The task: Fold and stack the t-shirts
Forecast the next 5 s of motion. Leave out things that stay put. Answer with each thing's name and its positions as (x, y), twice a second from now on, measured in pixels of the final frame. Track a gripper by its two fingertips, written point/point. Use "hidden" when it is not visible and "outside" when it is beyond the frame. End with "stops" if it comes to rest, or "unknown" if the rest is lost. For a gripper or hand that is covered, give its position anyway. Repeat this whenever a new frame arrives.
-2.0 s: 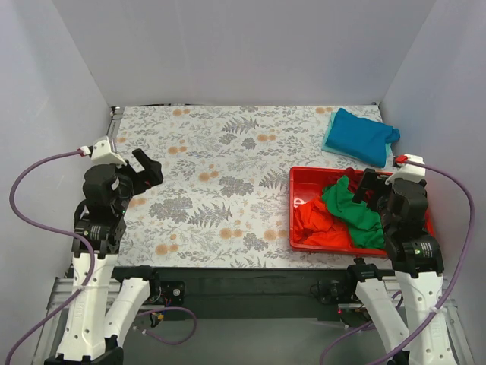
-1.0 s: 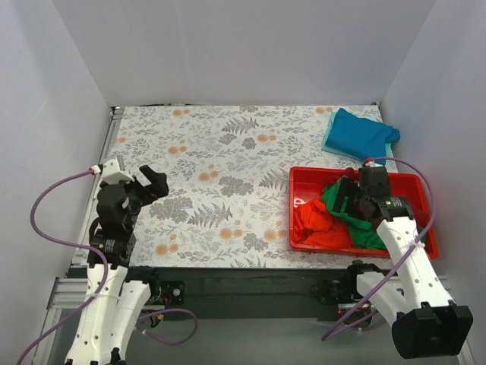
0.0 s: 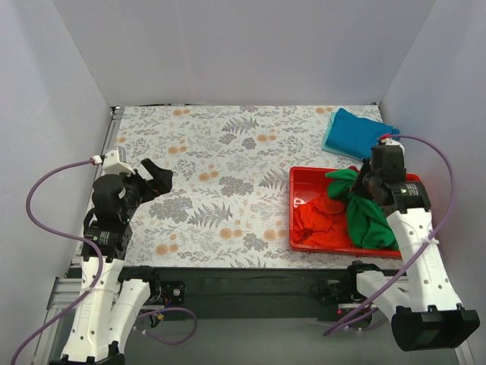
green t-shirt: (368, 213) (365, 174) (322, 143) (280, 147) (233, 177) (216, 191) stops
robot's left gripper: (159, 184)/(168, 162) (161, 177)/(169, 155) (167, 179)/(174, 157) (164, 177)/(170, 153) (154, 178)/(162, 154) (153, 188)/(162, 166) (198, 196)/(209, 177) (204, 201)/(213, 185) (208, 196)/(215, 185) (213, 191)/(216, 186) (211, 174)/(211, 174)
robot's right gripper: (356, 187)/(356, 187) (383, 137)/(384, 137) (350, 94)/(351, 94) (281, 89)/(281, 88) (230, 126)/(237, 123) (244, 197)/(267, 187) (251, 210)/(273, 204) (246, 208)/(267, 202) (245, 212)/(265, 206) (239, 208)/(258, 204) (244, 208)/(250, 207)

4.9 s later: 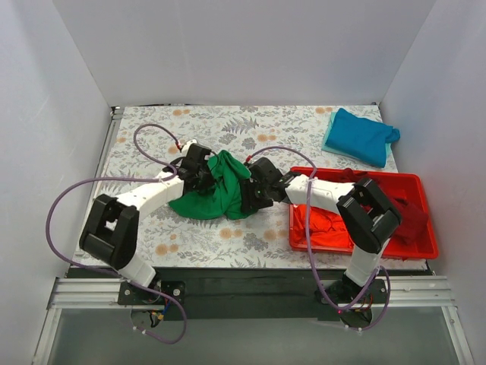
green t-shirt: (216, 190) (210, 189) (220, 174) (224, 177) (227, 176) (227, 175) (227, 171) (227, 166) stops
robot's left gripper: (214, 180)/(214, 180) (188, 156)/(188, 156) (140, 146)/(140, 146) (153, 168)/(160, 149) (173, 195)/(180, 177) (187, 215)/(194, 196) (184, 199)/(189, 181) (175, 189)/(182, 171) (161, 205)/(165, 194) (160, 205)/(162, 198) (162, 200)/(162, 200)
robot's right gripper: (241, 209)/(254, 206) (250, 200)/(250, 200) (278, 139)/(278, 139) (254, 119)/(277, 117) (243, 179)/(264, 172) (243, 207)/(263, 201) (242, 208)/(262, 203) (241, 195)/(260, 190) (247, 192)/(265, 186) (252, 196)/(271, 190) (253, 198)/(271, 192)

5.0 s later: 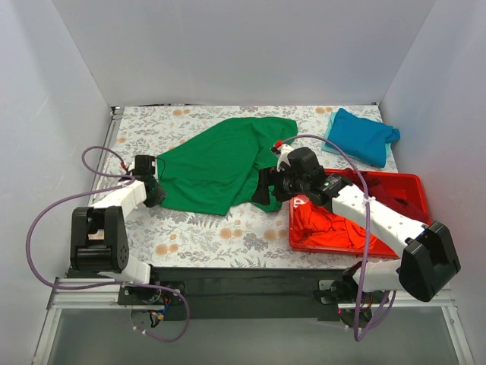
green t-shirt: (227, 166) (224, 165) (222, 165) (222, 165) (217, 168) (215, 170) stops
robot's left gripper: (161, 199)/(161, 199) (136, 185)/(136, 185) (135, 185)/(135, 185) (136, 185)/(136, 185) (125, 189)/(125, 189) (117, 192)/(117, 192) (114, 192)/(114, 192) (118, 191)/(118, 191) stops
robot's right gripper: (252, 198)/(271, 193) (247, 222)/(266, 216) (252, 220)/(273, 216) (260, 209)/(262, 209) (267, 201)/(267, 201) (273, 204)/(274, 203) (259, 172)/(276, 169) (257, 204)/(274, 198) (264, 216)/(277, 213) (263, 219)/(273, 217) (267, 217)/(267, 217)

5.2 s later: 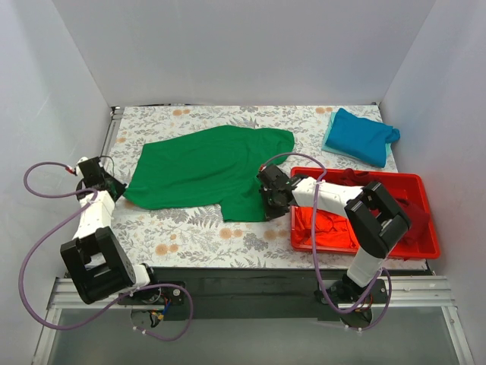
green t-shirt: (214, 171) (215, 168) (213, 167) (195, 193) (217, 200) (217, 180) (216, 160) (219, 209) (226, 193) (226, 198) (226, 198)
robot's left gripper: (124, 188)/(124, 188) (130, 173)/(130, 173) (96, 143)/(96, 143) (69, 130)/(69, 130) (124, 119)/(124, 119) (91, 69)/(91, 69) (47, 136)/(47, 136) (67, 125)/(67, 125) (125, 127)/(127, 109) (136, 143)/(140, 121) (178, 177)/(186, 159)
robot's right gripper: (268, 217)/(268, 217) (276, 180)/(276, 180) (318, 154)/(318, 154) (352, 117)/(352, 117) (299, 78)/(299, 78) (324, 50)/(324, 50) (389, 83)/(389, 83) (352, 61)/(352, 61) (267, 62)/(281, 62) (264, 107)/(287, 104) (235, 166)/(256, 161)

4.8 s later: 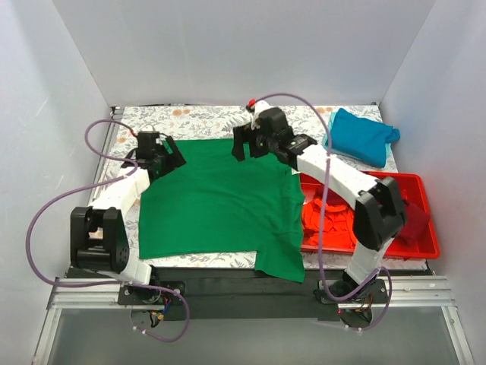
green t-shirt: (226, 198) (226, 198) (223, 194) (218, 188) (214, 185) (213, 185) (212, 184) (211, 178) (210, 170) stops
robot's left gripper: (172, 173)/(180, 154) (180, 184)/(189, 166) (173, 178)/(181, 159) (162, 167)/(168, 148) (164, 162)/(171, 143) (157, 197)/(166, 178) (155, 201)/(165, 182) (153, 191)/(164, 173) (154, 176)/(163, 158) (138, 176)/(145, 154) (123, 206)/(124, 190)
robot's right gripper: (234, 150)/(256, 144) (237, 174)/(257, 169) (234, 170)/(255, 166) (223, 157)/(243, 155) (223, 154)/(243, 153) (240, 167)/(262, 164) (248, 188)/(270, 184) (245, 183)/(266, 180) (242, 166)/(262, 164) (242, 163)/(263, 161) (250, 187)/(272, 183)

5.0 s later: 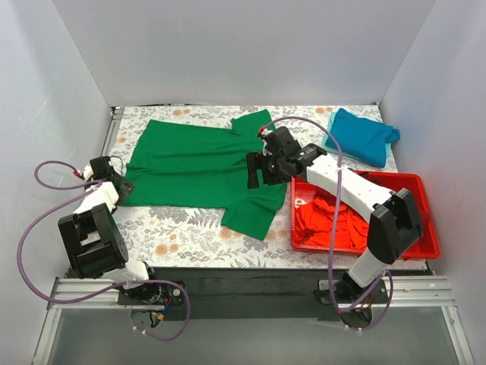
green t-shirt: (210, 170) (210, 170) (210, 170) (210, 170) (210, 170) (211, 170) (211, 170) (211, 170) (212, 173) (212, 179) (211, 184)
robot's left gripper: (124, 205)/(124, 190) (121, 206)/(120, 195) (123, 203)/(123, 196) (122, 198)/(122, 198) (127, 193)/(127, 193) (127, 189)/(127, 189) (128, 190)/(128, 190) (129, 191)/(129, 191) (131, 191)/(131, 191) (125, 190)/(125, 190) (117, 195)/(117, 195)
robot's right gripper: (249, 186)/(271, 182) (257, 196)/(279, 193) (257, 198)/(279, 195) (257, 196)/(279, 193) (258, 214)/(280, 209) (254, 234)/(272, 229) (255, 235)/(270, 233) (258, 235)/(264, 234) (261, 241)/(261, 241) (260, 256)/(260, 256) (262, 264)/(262, 264)

